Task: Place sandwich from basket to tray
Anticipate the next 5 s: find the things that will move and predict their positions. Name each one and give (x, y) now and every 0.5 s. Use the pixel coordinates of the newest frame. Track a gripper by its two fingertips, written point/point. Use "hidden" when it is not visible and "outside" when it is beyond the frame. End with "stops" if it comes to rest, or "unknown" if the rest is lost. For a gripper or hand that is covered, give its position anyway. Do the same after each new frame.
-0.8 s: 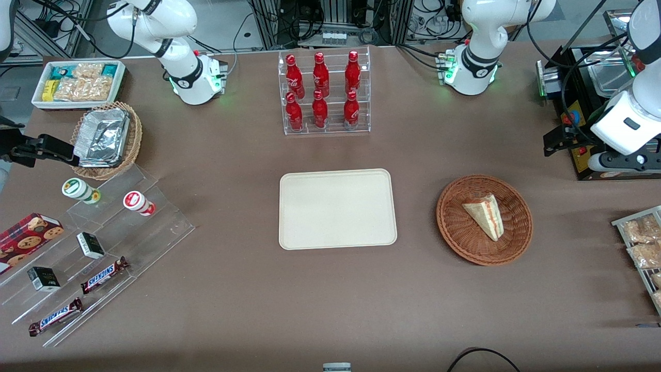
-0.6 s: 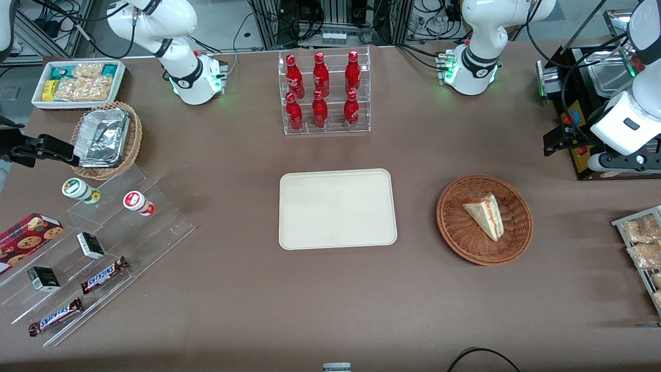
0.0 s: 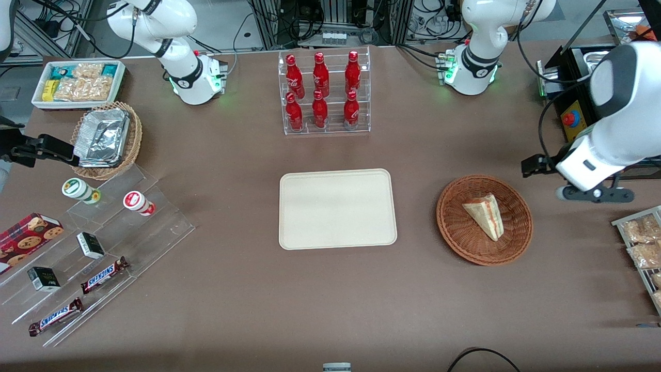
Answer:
triangular sandwich: (485, 216) (485, 216) (485, 216) (485, 216) (485, 216) (485, 216) (485, 216) (485, 216) (486, 212) (463, 209) (413, 210)
gripper: (525, 174)/(562, 176) (506, 191)/(540, 193) (498, 201)/(528, 196) (487, 206)/(513, 193) (484, 212)/(505, 194) (477, 213)/(496, 195) (474, 214)/(494, 197) (477, 211)/(487, 203) (484, 203)/(490, 200) (464, 198)/(469, 196) (413, 194)/(418, 194)

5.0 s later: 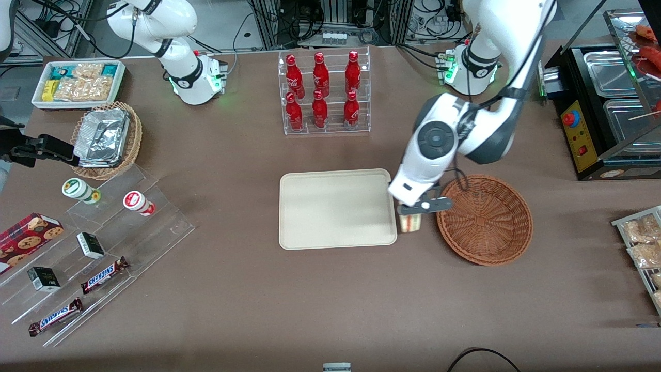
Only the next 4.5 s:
triangular sandwich: (409, 210) (359, 209) (342, 210) (336, 209) stops
gripper: (409, 194)/(414, 194) (358, 193)/(363, 193) (334, 197)/(338, 196) (333, 197)/(338, 196) (332, 196)/(338, 194) (321, 197)/(345, 191) (333, 180)/(366, 176) (393, 184)/(429, 178) (455, 188)/(492, 184) (507, 168)/(546, 169)

